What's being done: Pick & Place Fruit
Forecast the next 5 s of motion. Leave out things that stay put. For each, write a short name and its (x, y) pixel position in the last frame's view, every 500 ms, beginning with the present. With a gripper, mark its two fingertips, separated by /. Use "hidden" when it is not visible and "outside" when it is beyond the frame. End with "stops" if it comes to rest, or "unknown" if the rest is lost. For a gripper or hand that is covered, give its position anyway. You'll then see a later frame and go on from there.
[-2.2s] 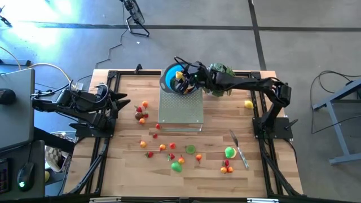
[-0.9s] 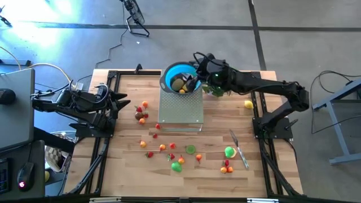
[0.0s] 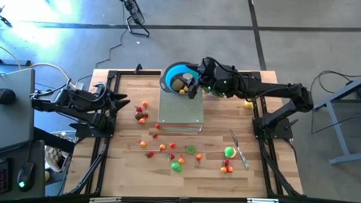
robot's left gripper: (128, 96)/(131, 101) (126, 107)/(130, 109) (125, 108)/(129, 109) (130, 113)/(135, 115) (132, 112)/(136, 114) (135, 107)/(138, 110) (134, 107)/(138, 109) (132, 108)/(140, 113) (134, 109)/(142, 114) (134, 112)/(143, 116) (135, 113)/(143, 117)

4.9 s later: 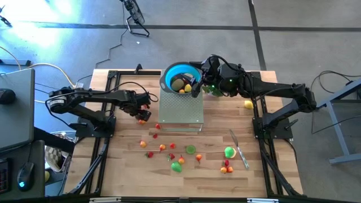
brown kiwi half: (139, 116) (139, 116) hidden hidden hidden hidden (137, 115) (136, 113) (137, 108) (140, 96) (142, 87)
robot's left gripper: (135, 113)/(143, 117) (135, 113)/(143, 117) (134, 116)/(142, 119) (134, 115)/(143, 119) (135, 116)/(142, 119) (135, 116)/(141, 119) (134, 115)/(140, 117) (133, 112)/(140, 114) (133, 109)/(139, 110) (143, 94)/(147, 97) (143, 84)/(145, 87)
robot's right gripper: (182, 74)/(190, 63) (182, 74)/(190, 63) (182, 74)/(190, 63) (182, 74)/(190, 63) (182, 74)/(190, 63) (182, 74)/(190, 63) (182, 74)/(190, 63) (182, 74)/(190, 63) (182, 72)/(189, 61) (180, 74)/(186, 61) (174, 93)/(175, 77)

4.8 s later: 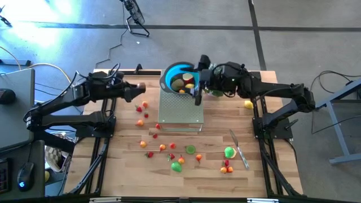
brown kiwi half: (141, 87) (143, 87) (145, 86) (148, 87) (154, 89) (156, 91) (156, 91) (156, 91) (156, 91) (161, 86) (171, 78)
robot's left gripper: (143, 87)/(145, 89) (147, 84)/(146, 88) (149, 86)/(148, 90) (152, 86)/(151, 90) (159, 90)/(158, 94) (160, 90)/(159, 94) (161, 91)/(159, 95) (161, 90)/(159, 94) (161, 88)/(159, 94) (152, 76)/(152, 86) (147, 78)/(149, 88)
robot's right gripper: (178, 86)/(180, 70) (166, 97)/(168, 81) (160, 98)/(163, 80) (156, 104)/(158, 85) (155, 103)/(158, 84) (155, 103)/(157, 86) (156, 100)/(157, 88) (156, 98)/(157, 88) (156, 98)/(157, 88) (159, 90)/(162, 80) (168, 79)/(172, 70)

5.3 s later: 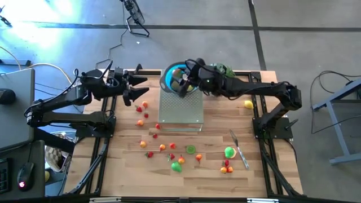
brown kiwi half: (177, 73) (186, 74) (187, 77) (187, 77) (187, 77) (185, 77) stops
robot's left gripper: (148, 79)/(149, 88) (147, 79)/(149, 89) (147, 79)/(149, 89) (147, 81)/(150, 90) (147, 81)/(150, 90) (147, 81)/(150, 90) (147, 81)/(150, 91) (139, 94)/(146, 98) (130, 98)/(140, 99) (130, 107)/(140, 108) (130, 105)/(140, 105)
robot's right gripper: (173, 76)/(179, 69) (182, 76)/(188, 71) (187, 83)/(192, 78) (187, 84)/(192, 79) (186, 84)/(191, 78) (184, 81)/(191, 73) (185, 86)/(188, 76) (184, 98)/(186, 88) (184, 94)/(187, 85) stops

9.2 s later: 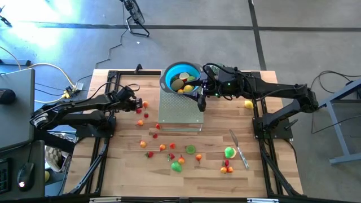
robot's left gripper: (137, 107)/(137, 107) (137, 107)/(137, 107) (135, 107)/(138, 107) (137, 101)/(140, 101) (139, 103)/(142, 103) (140, 103)/(143, 103) (140, 101)/(142, 102) (140, 101)/(142, 102) (142, 106)/(144, 107) (141, 110)/(143, 111) (129, 107)/(131, 109)

